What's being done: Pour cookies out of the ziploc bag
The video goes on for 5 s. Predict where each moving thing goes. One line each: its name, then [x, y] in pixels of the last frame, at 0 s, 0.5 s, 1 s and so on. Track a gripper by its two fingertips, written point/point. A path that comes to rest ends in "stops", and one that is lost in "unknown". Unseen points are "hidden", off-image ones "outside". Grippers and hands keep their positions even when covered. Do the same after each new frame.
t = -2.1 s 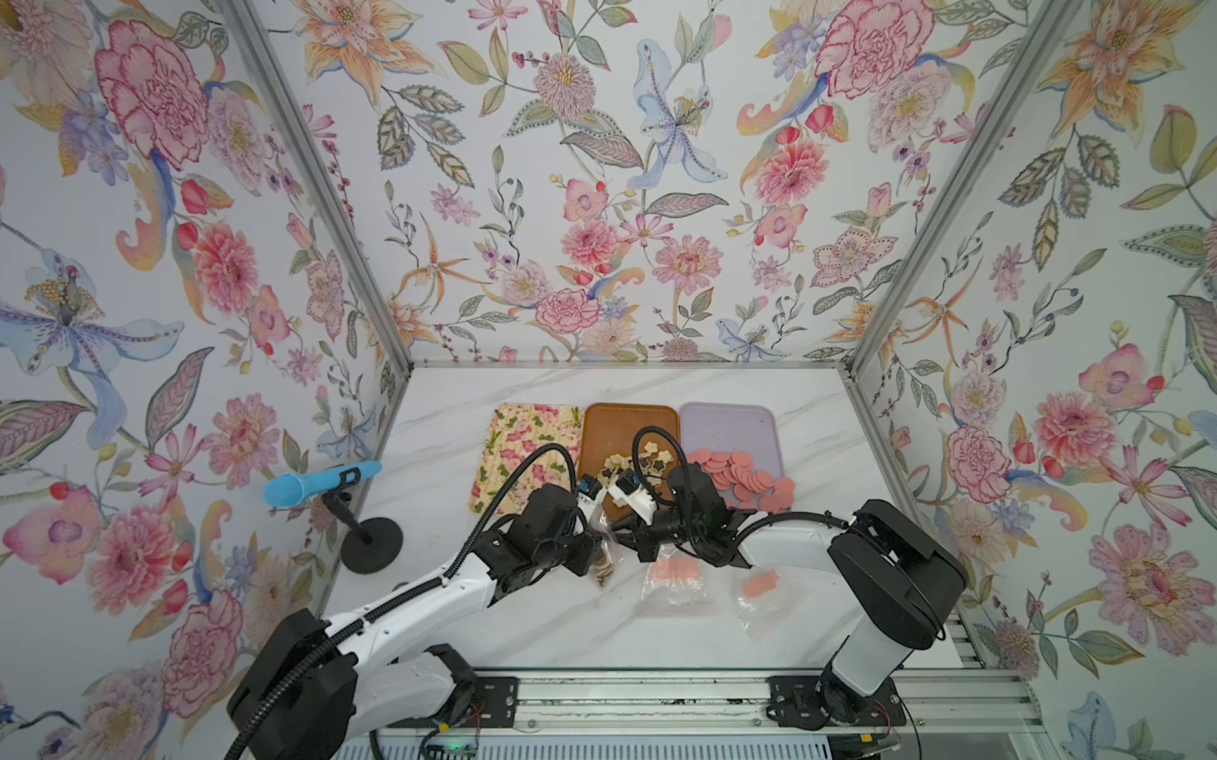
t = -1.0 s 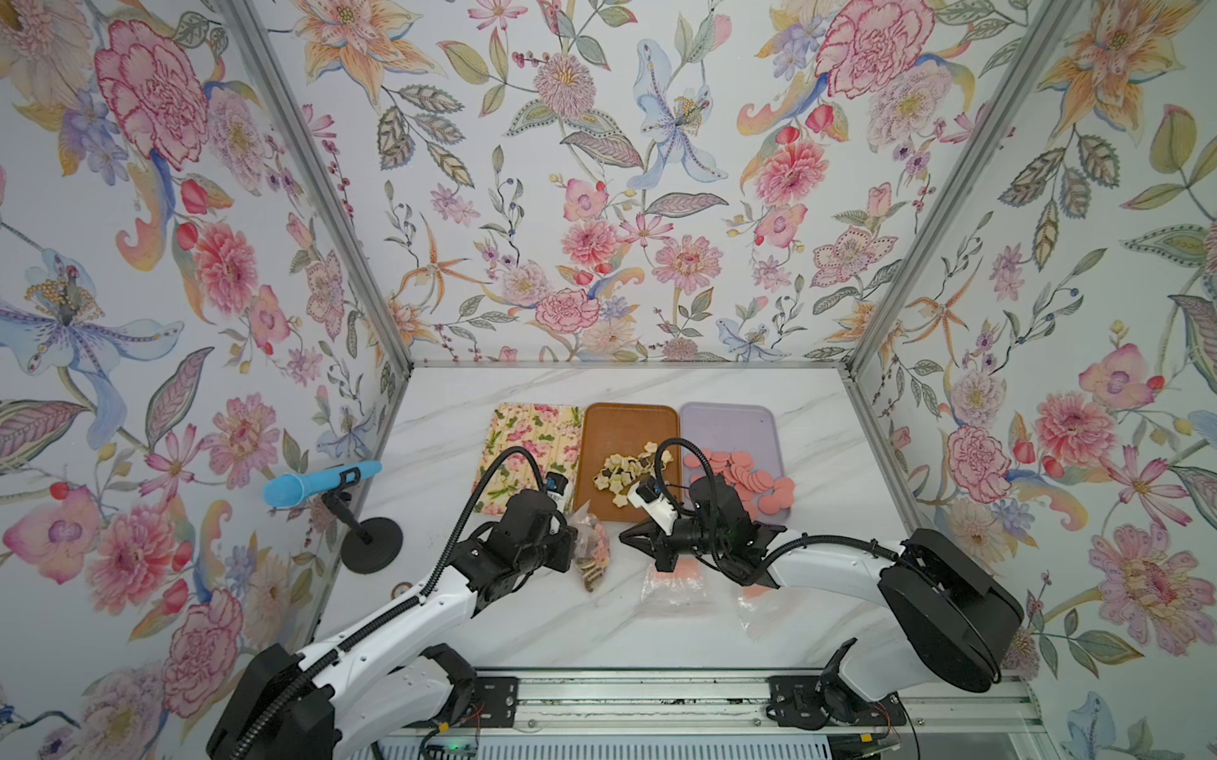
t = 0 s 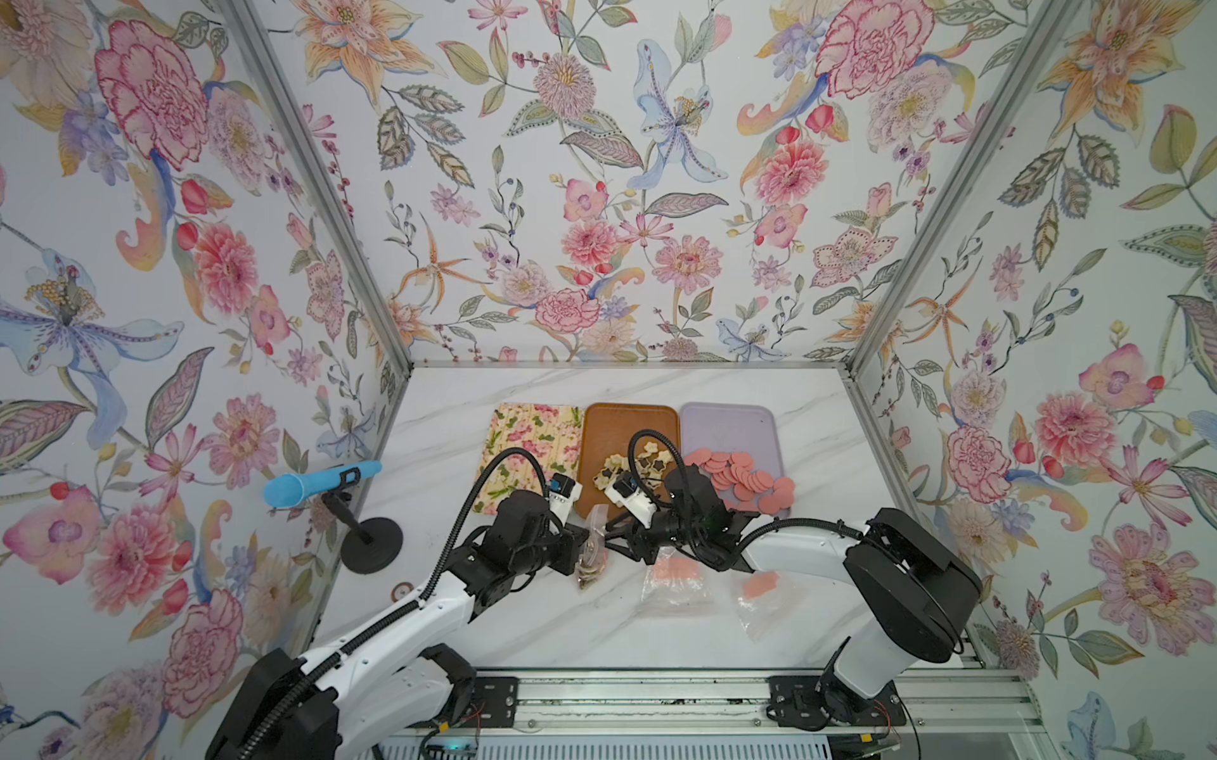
clear ziploc bag of brown cookies: [591, 547] [593, 547] [595, 546] [596, 546] [598, 546] [601, 548] [608, 548] [620, 545] [631, 540] stops
robot's left gripper: [588, 534]/[588, 534] [588, 534]/[588, 534] [588, 534]/[588, 534] [587, 536]/[587, 536] [587, 534]/[587, 534] [582, 528]/[582, 528] [579, 531]/[579, 531] [535, 551]/[535, 551] [597, 524]/[613, 530] [619, 526]/[636, 536] [620, 530]/[633, 538]
robot's right gripper: [599, 542]/[605, 529] [593, 538]/[601, 523] [588, 539]/[590, 535] [597, 527]/[597, 527] [606, 524]/[606, 524] [614, 524]/[615, 524] [621, 528]/[622, 528] [644, 518]/[644, 518] [635, 523]/[635, 523] stops

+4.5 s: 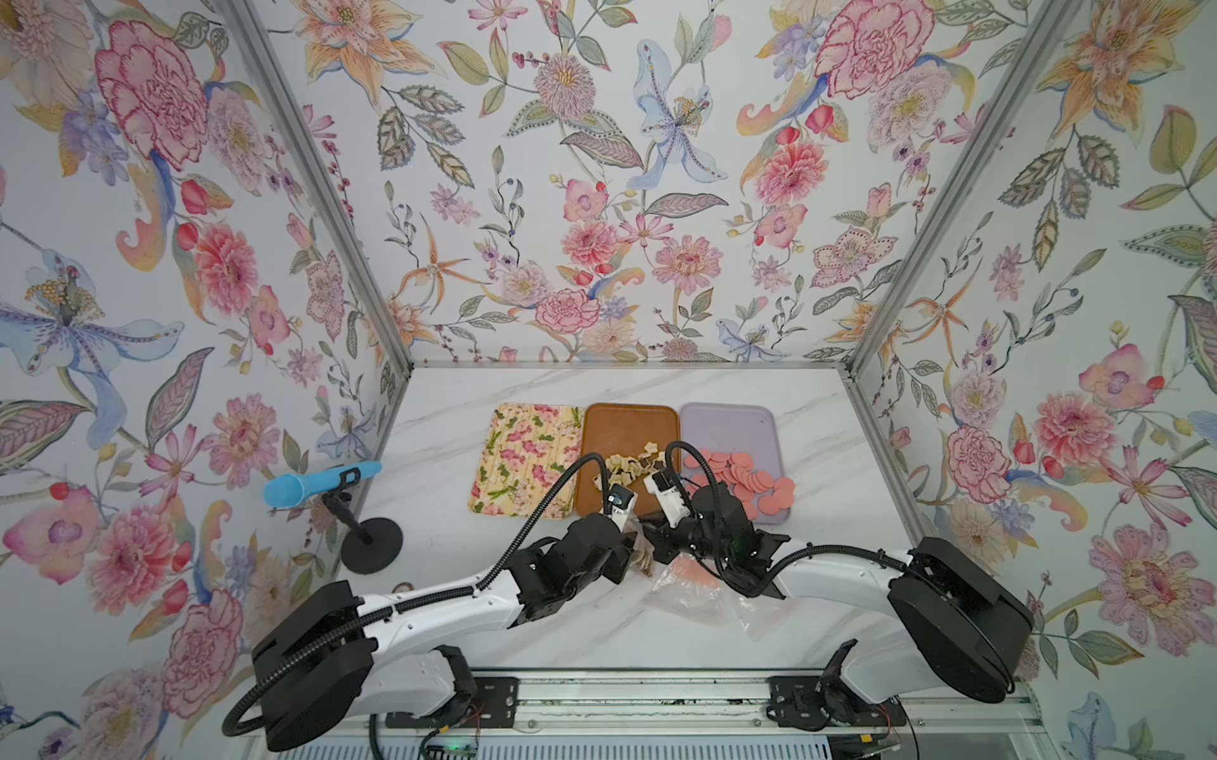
clear ziploc bag of brown cookies: [637, 541] [639, 542] [641, 543] [622, 547] [616, 549] [615, 551] [618, 550] [607, 542] [593, 543] stops
robot's left gripper: [619, 526]/[636, 536] [620, 530]/[633, 538] [627, 531]/[627, 531] [602, 528]/[602, 528] [602, 529]/[602, 529] [596, 527]/[596, 527] [592, 529]/[592, 529] [576, 528]/[576, 528] stops
robot's right gripper: [632, 522]/[632, 522] [632, 522]/[632, 522] [634, 520]/[635, 520] [626, 524]/[626, 524] [633, 529]/[633, 528] [637, 528]/[637, 528] [644, 532]/[645, 532] [652, 532]/[653, 532] [650, 519]/[669, 506] [600, 511]/[615, 501] [589, 528]/[605, 520]

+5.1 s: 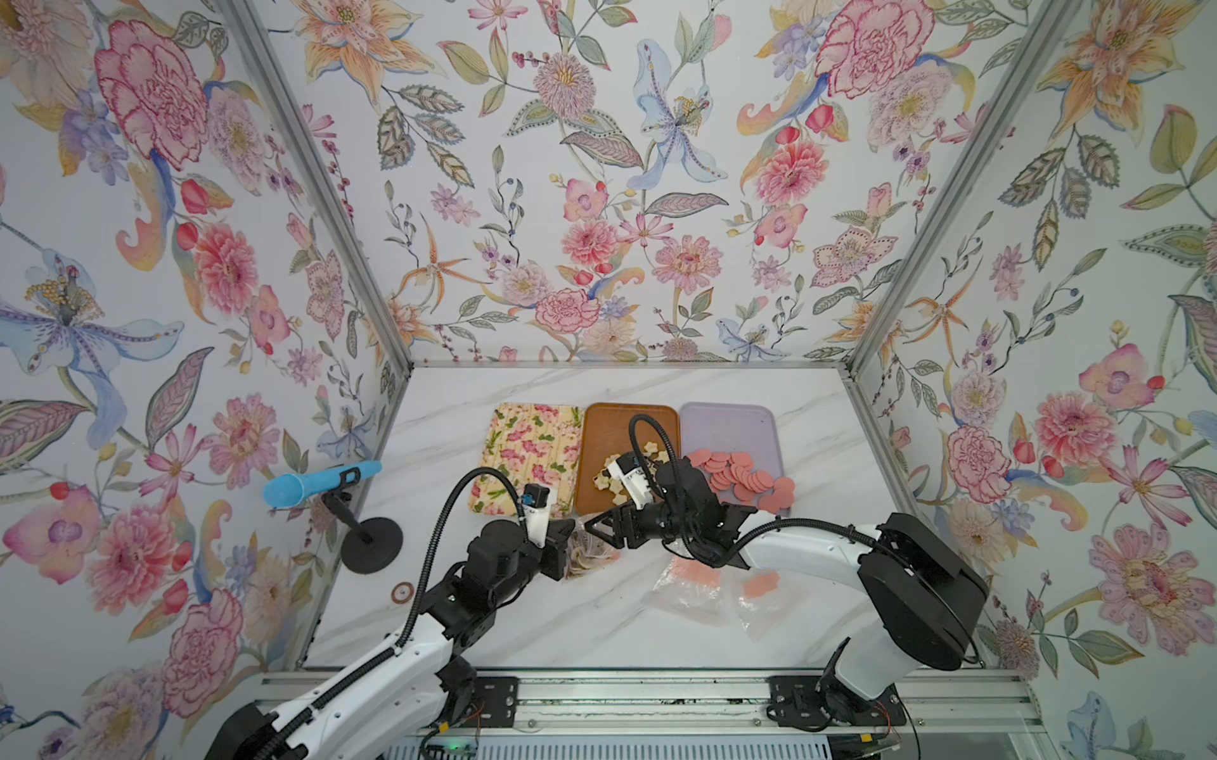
clear ziploc bag of brown cookies: [590, 547] [592, 547] [596, 549] [606, 554] [624, 557] [627, 556] [630, 555] [630, 553] [631, 551] [627, 531] [595, 496]
robot's left gripper: [574, 524]/[574, 524] [572, 527]/[572, 527] [557, 529]/[573, 531] [565, 556]/[579, 556] [579, 569]/[591, 568] [596, 565]/[604, 565] [590, 573]/[599, 574] [592, 597]/[602, 595] [603, 593]/[607, 592] [611, 582]/[611, 582] [576, 520]/[576, 520]
robot's right gripper: [586, 527]/[600, 520] [584, 522]/[584, 522] [609, 537]/[609, 537] [646, 543]/[646, 543] [665, 551]/[665, 551] [668, 552]/[669, 552] [668, 550]/[668, 550] [665, 549]/[665, 549] [665, 547]/[665, 547] [657, 534]/[657, 534] [607, 463]/[607, 463]

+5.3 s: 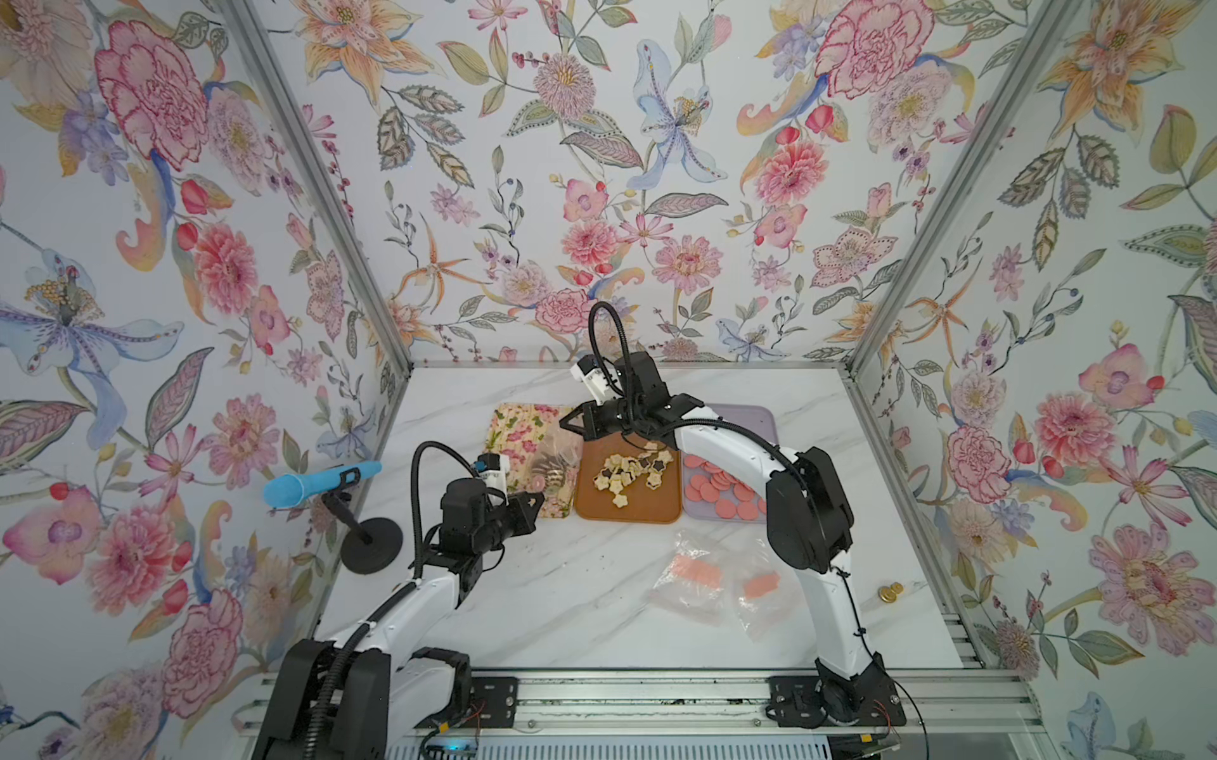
clear ziploc bag of brown cookies: [551, 465] [542, 449] [540, 448] [538, 449] [536, 450] [533, 453] [532, 456] [527, 452] stops
robot's left gripper: [543, 497]/[543, 497] [517, 468]/[517, 468] [509, 458]/[509, 458] [504, 431]/[504, 431] [504, 433]/[504, 433] [508, 431]/[508, 431] [508, 434]/[508, 434] [496, 447]/[496, 447] [495, 475]/[507, 473] [503, 461]/[521, 457] [514, 455]/[514, 455]
robot's right gripper: [561, 423]/[562, 423] [548, 421]/[548, 421] [548, 415]/[555, 415] [550, 427]/[564, 426] [541, 427]/[557, 423] [536, 428]/[547, 426] [538, 441]/[538, 441] [540, 421]/[541, 421] stops

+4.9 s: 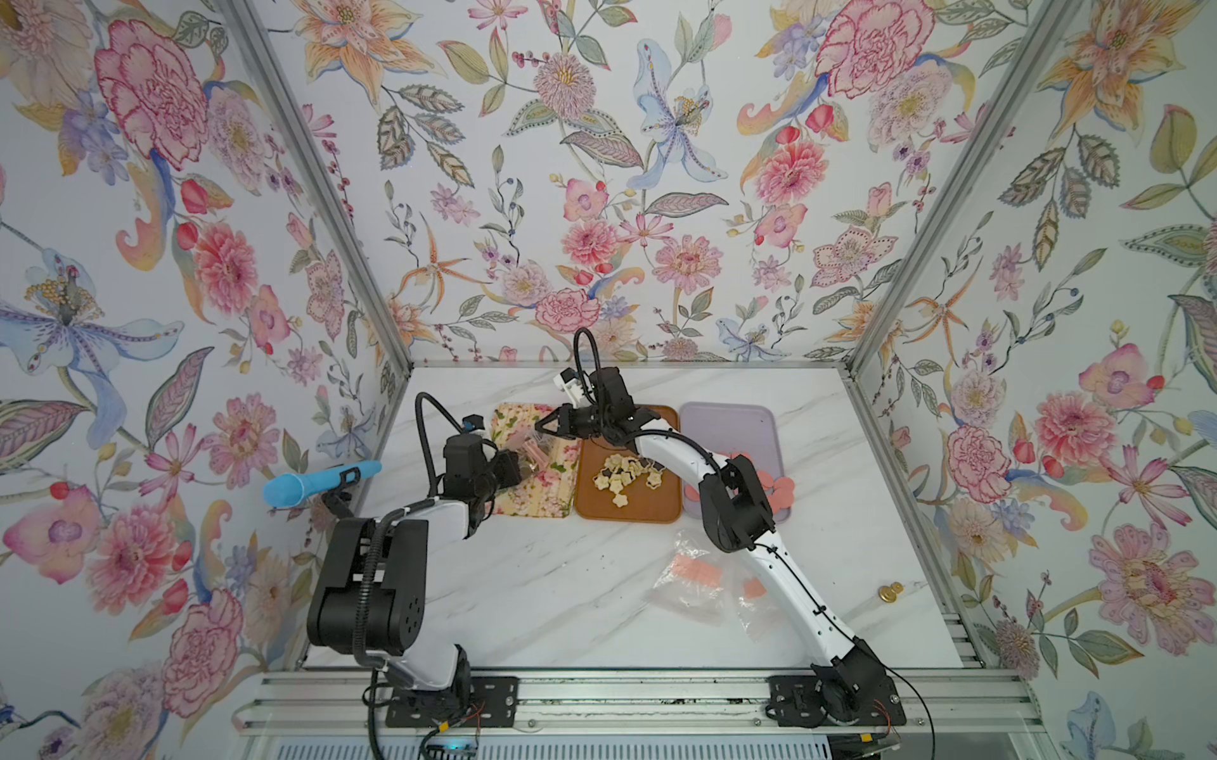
robot's left gripper: [512, 457]/[517, 455] [513, 452]/[513, 452] [507, 442]/[507, 442] [511, 436]/[511, 436] [516, 430]/[516, 430] [516, 429]/[516, 429] [522, 421]/[522, 421] [526, 421]/[526, 421] [523, 412]/[523, 412] [523, 418]/[523, 418] [522, 426]/[522, 426]

